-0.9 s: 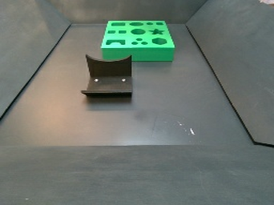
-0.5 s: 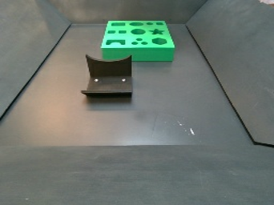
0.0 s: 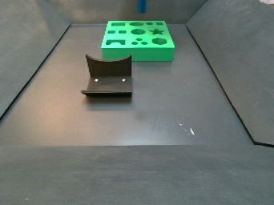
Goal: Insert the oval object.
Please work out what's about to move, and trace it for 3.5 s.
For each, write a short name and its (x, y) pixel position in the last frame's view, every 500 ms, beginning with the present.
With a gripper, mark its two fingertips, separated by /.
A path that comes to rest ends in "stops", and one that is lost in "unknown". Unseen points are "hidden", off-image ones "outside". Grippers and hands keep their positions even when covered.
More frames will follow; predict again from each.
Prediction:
blue oval peg: (142, 2) (136, 1) (135, 2) (136, 6) (137, 11) (138, 13) (139, 16) (137, 23)
robot gripper: outside outside outside outside (138, 5)/(138, 3) (137, 7)/(137, 5) (138, 14)/(138, 12) (135, 21)/(135, 19)

